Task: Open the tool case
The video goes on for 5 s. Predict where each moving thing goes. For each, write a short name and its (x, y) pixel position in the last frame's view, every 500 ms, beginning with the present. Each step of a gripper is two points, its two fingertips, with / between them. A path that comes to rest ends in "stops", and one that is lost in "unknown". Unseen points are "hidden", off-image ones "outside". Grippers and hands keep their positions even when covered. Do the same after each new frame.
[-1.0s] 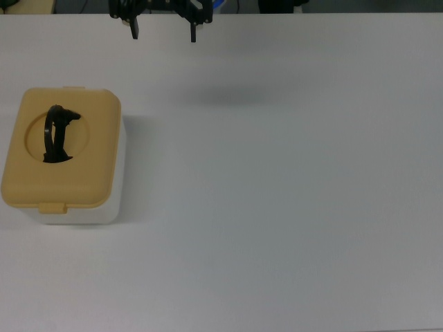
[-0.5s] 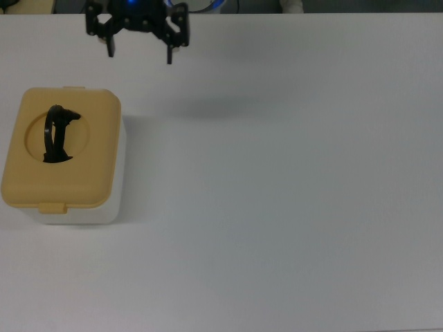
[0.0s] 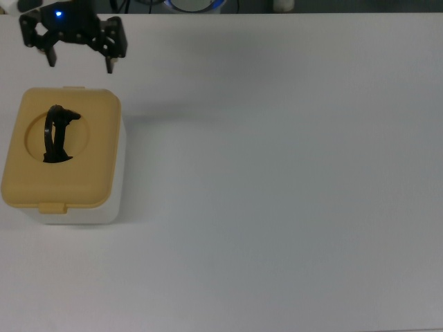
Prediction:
yellow lid with black handle: (62, 147) (62, 147) (62, 147) (61, 147) (59, 147) (85, 132) (194, 129) (242, 134) (256, 151) (256, 163) (268, 168)
gripper: (54, 64)/(107, 71) (37, 107)/(88, 112) (29, 123)/(71, 129) (45, 132)/(57, 133) (50, 133)/(54, 133) (65, 113)/(69, 114) (189, 114)/(193, 114) (245, 114)/(248, 114) (257, 136)/(260, 136) (256, 155)/(259, 155) (245, 158)/(265, 157)

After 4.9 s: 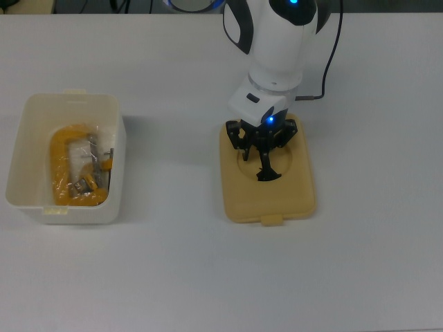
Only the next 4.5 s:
yellow lid with black handle: (267, 169) (277, 164) (275, 163) (268, 164) stops
gripper: (247, 159)/(264, 158) (236, 151)/(274, 150) (242, 153)/(281, 150) (225, 137)/(268, 138) (164, 82)/(215, 82) (135, 35)/(189, 35) (139, 24)/(192, 25) (139, 25)/(192, 25) (139, 26)/(192, 27) (132, 28)/(185, 30)

